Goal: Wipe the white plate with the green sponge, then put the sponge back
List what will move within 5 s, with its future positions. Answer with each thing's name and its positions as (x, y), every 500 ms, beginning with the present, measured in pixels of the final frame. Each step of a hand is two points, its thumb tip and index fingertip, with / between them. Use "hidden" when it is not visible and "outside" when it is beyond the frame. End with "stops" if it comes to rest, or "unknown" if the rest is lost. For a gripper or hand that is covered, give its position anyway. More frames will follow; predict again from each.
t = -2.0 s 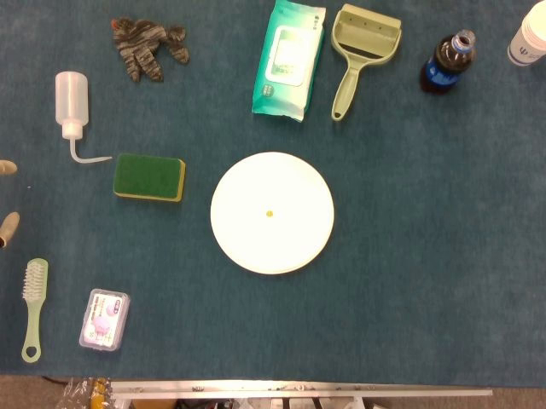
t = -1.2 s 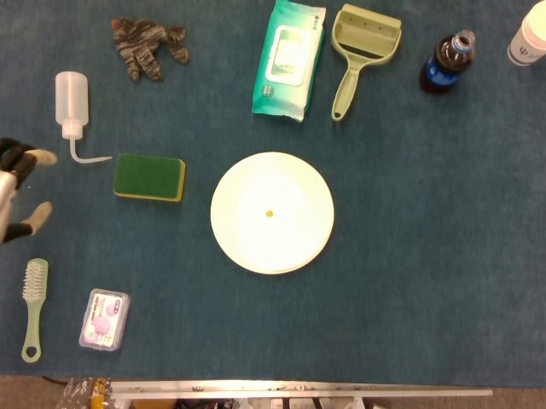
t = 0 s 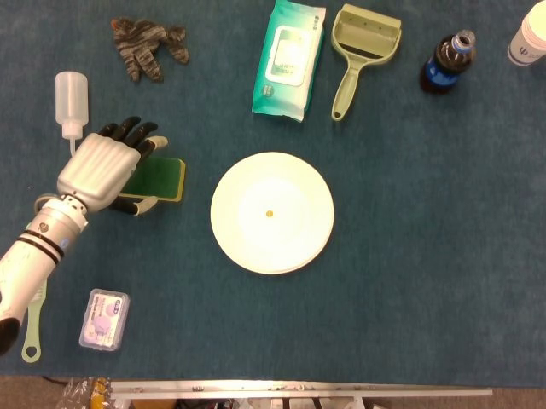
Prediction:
green and yellow sponge: (149, 177) (149, 177) (149, 178) (150, 180) (161, 184) (192, 192) (224, 203) (245, 210) (248, 207) (239, 201) (260, 205)
five-fingered robot hand: (154, 199)/(165, 142) (138, 201)/(154, 143) (127, 198)/(139, 153) (125, 197)/(139, 155) (132, 200)/(150, 156) (162, 209)/(183, 163) (194, 219)/(218, 176) (215, 223)/(241, 183) (219, 220)/(245, 181) (210, 214)/(237, 176) (231, 217)/(260, 180)

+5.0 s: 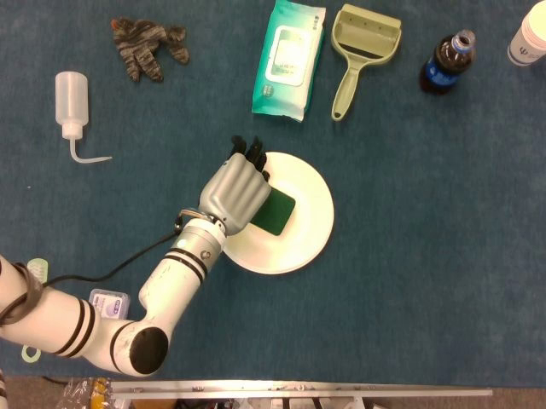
green and yellow sponge: (260, 205) (254, 202) (235, 191) (251, 192) (256, 199) (241, 194) (231, 190) (250, 204) (234, 194) (212, 183) (179, 175)
five-fingered robot hand: (231, 217)/(260, 180) (225, 213)/(255, 176) (206, 203)/(237, 166) (222, 204)/(253, 166) (227, 210)/(258, 173) (212, 206)/(243, 168) (202, 202)/(234, 163) (221, 216)/(253, 178) (205, 206)/(236, 167) (183, 196)/(214, 155) (152, 192)/(177, 146)

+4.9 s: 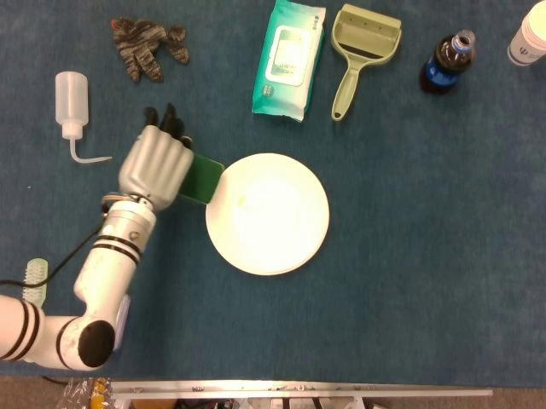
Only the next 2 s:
green and yellow sponge: (188, 175) (146, 178) stops
five-fingered robot hand: (160, 191)/(187, 145) (121, 197)/(140, 149) (131, 201)/(139, 138) (114, 184)/(123, 118) (66, 193)/(64, 126)

